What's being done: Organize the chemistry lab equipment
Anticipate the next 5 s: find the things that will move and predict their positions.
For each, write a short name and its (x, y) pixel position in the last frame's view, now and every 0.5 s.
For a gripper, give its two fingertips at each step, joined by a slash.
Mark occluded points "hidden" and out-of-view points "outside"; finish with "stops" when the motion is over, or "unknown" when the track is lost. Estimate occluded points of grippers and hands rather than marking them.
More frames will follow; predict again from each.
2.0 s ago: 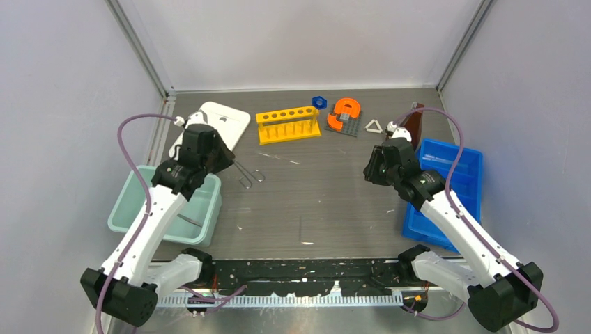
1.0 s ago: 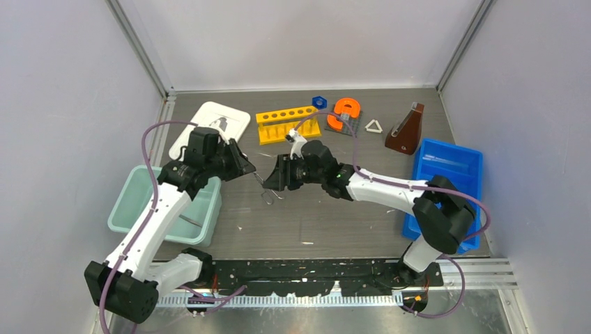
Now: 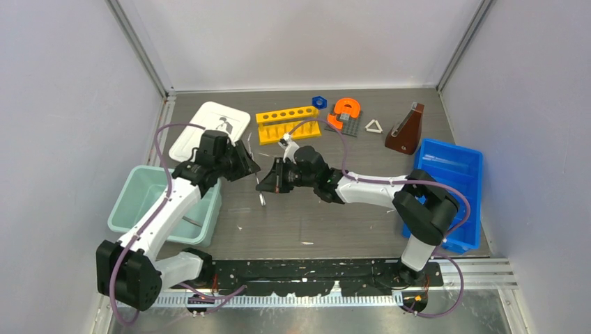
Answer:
metal crucible tongs: (256, 172) (251, 176) (219, 175) (185, 193) (184, 214) stops
robot's left gripper: (250, 171)/(259, 168) (253, 170)/(254, 170) (210, 154)/(211, 153) (167, 176)/(168, 175) (166, 207)/(168, 203) (156, 211)/(171, 185) (183, 174)/(202, 152) (225, 166)/(248, 161) (218, 172)/(244, 169) stops
robot's right gripper: (258, 188)/(258, 188) (255, 191)/(263, 190) (266, 177)/(285, 173) (284, 181)/(306, 178) (291, 184)/(314, 183) (301, 181)/(321, 183) (304, 195)/(317, 197) (295, 211)/(306, 212) (295, 223)/(304, 223) stops

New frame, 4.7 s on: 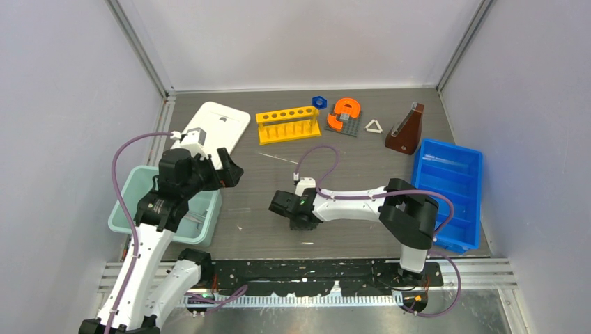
small clear glass tube: (307, 243) (315, 228) (342, 206) (392, 187) (426, 186) hidden hidden hidden hidden hidden hidden
robot's right gripper: (299, 225)/(303, 225) (302, 220)/(304, 220) (342, 188)/(343, 189) (406, 165)/(407, 166) (452, 184)/(453, 187) (452, 200)/(452, 203) (454, 201)/(454, 204) (453, 204)/(453, 207) (453, 204)/(453, 207) (457, 196)/(456, 202) (452, 170)/(453, 176)

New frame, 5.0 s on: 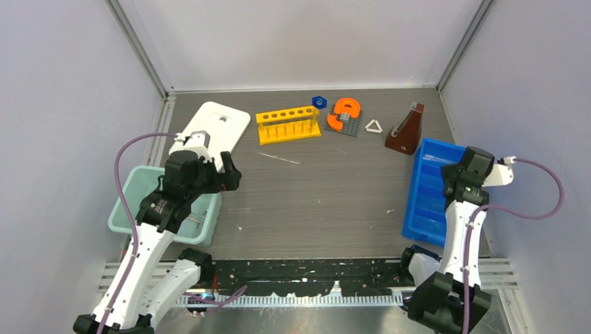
small clear glass tube: (341, 150) (341, 150) (341, 150) (341, 150) (341, 150) (342, 151) (345, 162) (369, 171) (412, 173) (430, 187) (432, 201)
robot's right gripper: (447, 168)/(449, 175) (390, 156)/(395, 161) (356, 139)/(366, 145) (350, 142)/(358, 148) (350, 144)/(356, 148) (352, 146)/(354, 148) (353, 154)/(355, 155) (369, 165)/(370, 166) (433, 171)/(434, 173) (449, 192)/(450, 194) (446, 202)/(447, 205)

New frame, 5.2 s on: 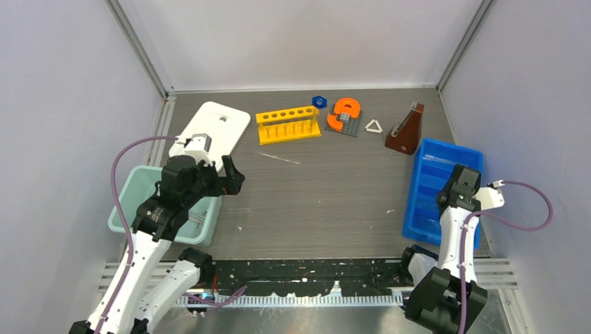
white clay triangle: (373, 126) (373, 126) (373, 126) (373, 126) (373, 126) (373, 126) (373, 126) (373, 126) (373, 126) (373, 129) (359, 145)
robot's right gripper: (445, 204)/(446, 207) (446, 203)/(447, 206) (441, 169)/(444, 176) (383, 137)/(391, 141) (369, 130)/(379, 130) (370, 127)/(379, 128) (372, 116)/(379, 119) (368, 121)/(375, 124) (368, 124)/(371, 125) (369, 124)/(371, 125) (359, 143)/(362, 144)

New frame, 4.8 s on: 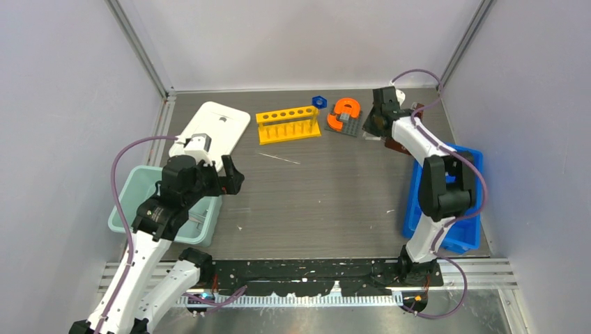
white clay triangle: (372, 134) (332, 169) (294, 197) (285, 198) (282, 197) (275, 194) hidden hidden hidden (192, 224) (192, 224)
robot's left gripper: (215, 175)/(243, 175) (230, 181)/(255, 181) (256, 189)/(274, 184) (268, 196)/(279, 191) (274, 198)/(278, 196) (273, 196)/(275, 196) (235, 166)/(238, 166) (174, 179)/(176, 178) (175, 191)/(180, 188) (162, 193)/(188, 181) (175, 184)/(207, 178)
robot's right gripper: (366, 130)/(368, 131) (334, 168)/(336, 168) (290, 199)/(292, 197) (280, 202)/(282, 200) (278, 202)/(280, 200) (274, 204)/(285, 195) (282, 197)/(304, 183) (285, 199)/(307, 185) (287, 200)/(310, 187) (281, 199)/(303, 187) (264, 204)/(275, 197)

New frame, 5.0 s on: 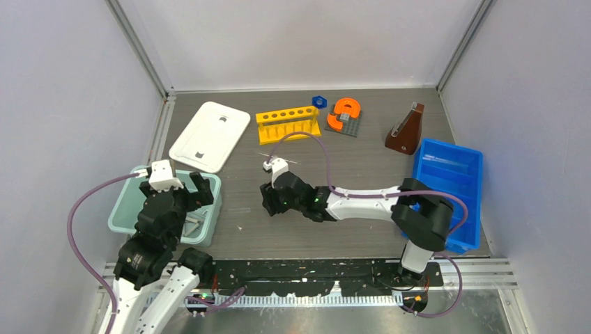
clear glass test tube: (243, 210) (243, 210) (243, 210) (244, 211) (246, 212) (257, 210) (274, 201) (287, 195) (295, 194) (297, 195) (300, 196)
robot's left gripper: (175, 184)/(207, 178) (176, 184)/(208, 180) (176, 184)/(208, 180) (176, 184)/(208, 180) (177, 184)/(209, 180) (186, 181)/(217, 180) (232, 173)/(253, 186) (265, 174)/(275, 197) (282, 183)/(283, 206) (289, 190)/(288, 207) (291, 199)/(291, 205)
robot's right gripper: (264, 204)/(276, 197) (246, 209)/(255, 202) (242, 212)/(250, 204) (239, 209)/(246, 202) (244, 207)/(247, 203) (259, 210)/(261, 207) (276, 208)/(279, 206) (297, 202)/(300, 200) stops

